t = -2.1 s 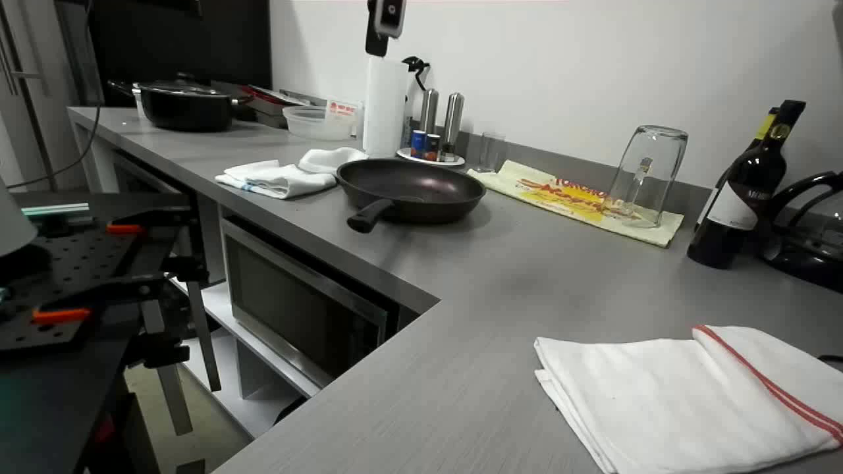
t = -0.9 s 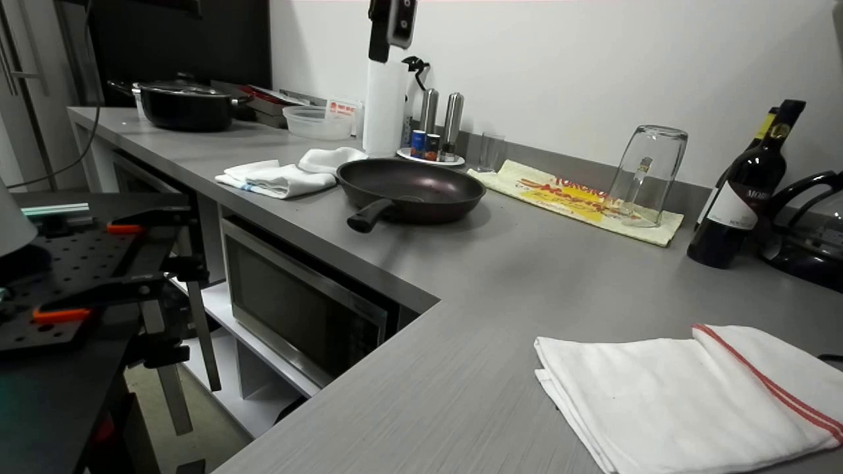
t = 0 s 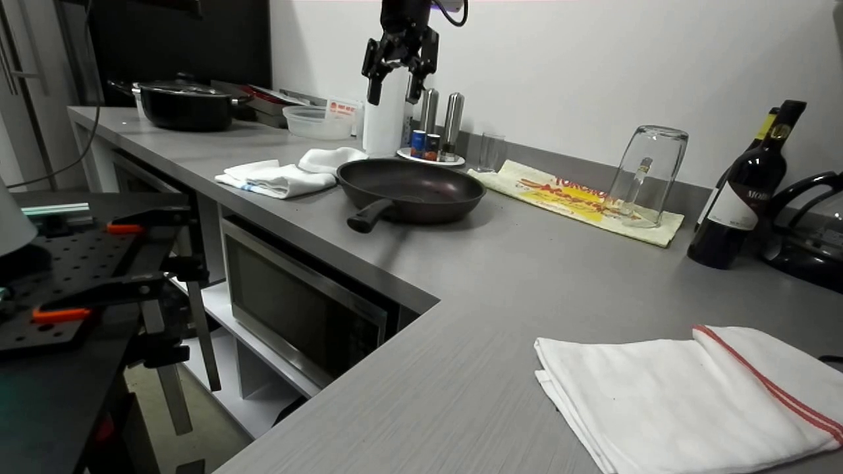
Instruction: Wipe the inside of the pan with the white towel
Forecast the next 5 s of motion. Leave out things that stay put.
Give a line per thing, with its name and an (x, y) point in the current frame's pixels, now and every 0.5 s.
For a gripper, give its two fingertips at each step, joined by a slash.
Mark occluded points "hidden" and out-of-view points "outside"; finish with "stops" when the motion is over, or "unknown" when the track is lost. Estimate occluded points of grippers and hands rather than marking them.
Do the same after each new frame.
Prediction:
small white towel: (332, 162) (332, 162) (332, 162) (332, 162) (332, 162) (332, 162) (332, 162) (336, 155) (341, 148) (347, 141) (370, 139)
gripper: (410, 103)/(375, 105) (406, 117)/(366, 118) (409, 133)/(370, 133) (400, 138)/(364, 138) (384, 136)/(349, 135) (374, 141)/(339, 139) (361, 159)/(326, 155) (350, 174)/(326, 171) (340, 167)/(335, 167) (351, 141)/(346, 141) (384, 124)/(378, 124)

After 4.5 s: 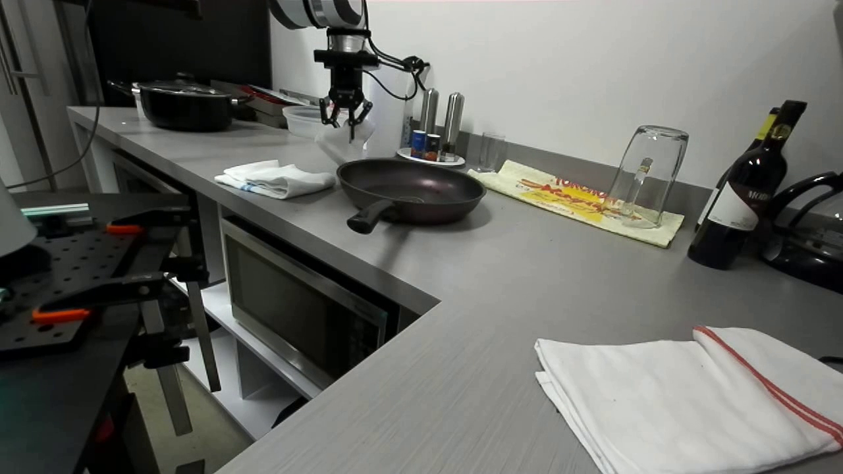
small white towel: (345, 141) (368, 139) (387, 141) (378, 163) (379, 176) (386, 182) (410, 185) (435, 188) (451, 180) (444, 143) (411, 132)
gripper: (350, 143)/(345, 142) (382, 125)/(376, 125) (393, 136)/(388, 135) (379, 162)/(374, 161) (376, 184)/(371, 182) (380, 194)/(375, 192) (405, 202)/(399, 201) (447, 211)/(441, 210) (471, 194)/(464, 193) (472, 135)/(466, 136) (418, 126)/(412, 127)

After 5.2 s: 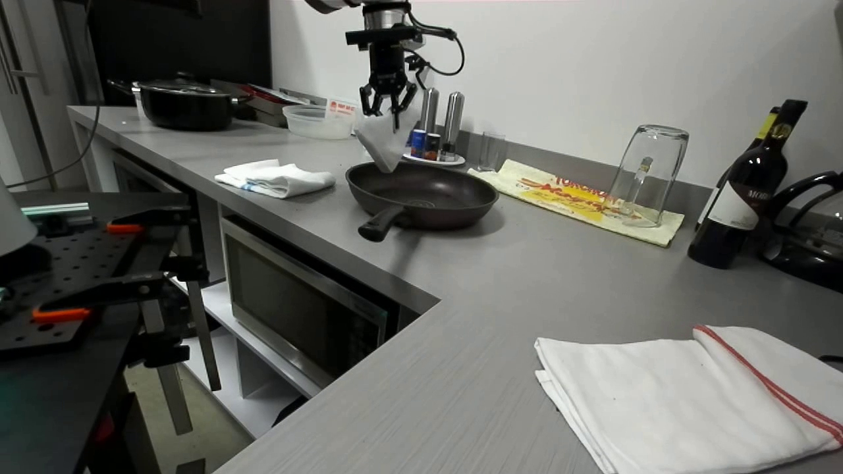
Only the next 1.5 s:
small white towel: (389, 137) (353, 153) (335, 163) (335, 165)
gripper: (395, 133)/(389, 133) (347, 154)/(342, 154) (331, 169)/(325, 169) (344, 164)/(322, 162)

